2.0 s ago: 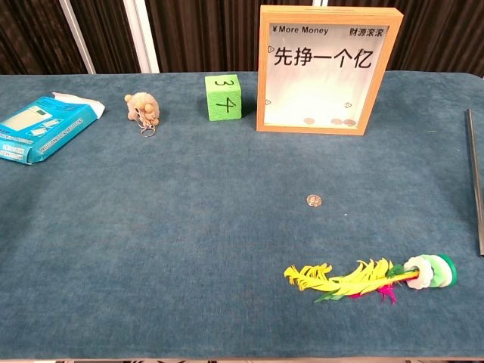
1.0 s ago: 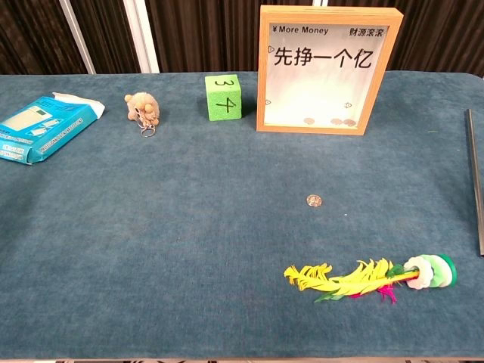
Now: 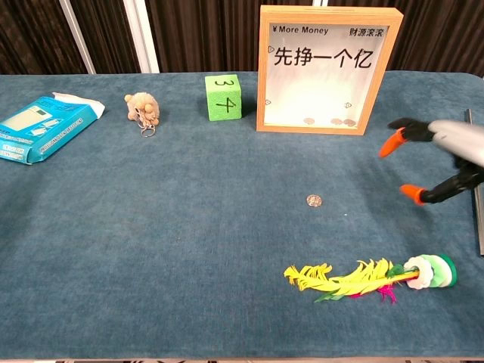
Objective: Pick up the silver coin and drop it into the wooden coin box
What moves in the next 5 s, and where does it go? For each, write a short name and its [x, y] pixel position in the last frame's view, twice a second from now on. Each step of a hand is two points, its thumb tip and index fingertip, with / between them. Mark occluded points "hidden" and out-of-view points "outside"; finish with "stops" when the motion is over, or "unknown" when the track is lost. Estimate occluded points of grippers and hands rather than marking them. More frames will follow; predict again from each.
silver coin: [314, 200] [314, 200] [314, 200] [314, 200] [314, 200] [314, 200] [314, 199] [312, 197] [323, 196] [329, 189] [346, 147]
robot hand with orange fingertips: [402, 188]/[380, 156] [354, 207]/[335, 178] [335, 213]/[318, 186] [331, 216]/[315, 194] [328, 218]/[312, 196] [326, 219]/[310, 197] [323, 219]/[309, 197] [318, 214]/[308, 197] [316, 200]/[318, 194] [321, 193]/[325, 188] [339, 150]/[342, 145]

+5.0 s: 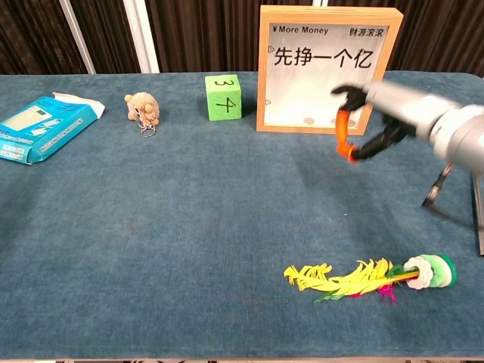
silver coin: [346, 147] [384, 22] hidden hidden hidden hidden [340, 3] [338, 4] [334, 5] stops
robot hand with orange fingertips: [339, 150]/[342, 145] [377, 23]/[381, 18] outside outside outside outside [334, 2]/[338, 0] [332, 2]/[335, 0] [327, 3]/[331, 0] [327, 4]/[331, 1] [323, 4]/[328, 1]

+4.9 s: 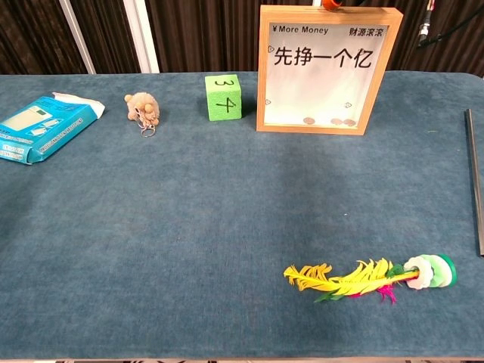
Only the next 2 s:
silver coin: [331, 7] [327, 7] [327, 7] [318, 98] [315, 120]

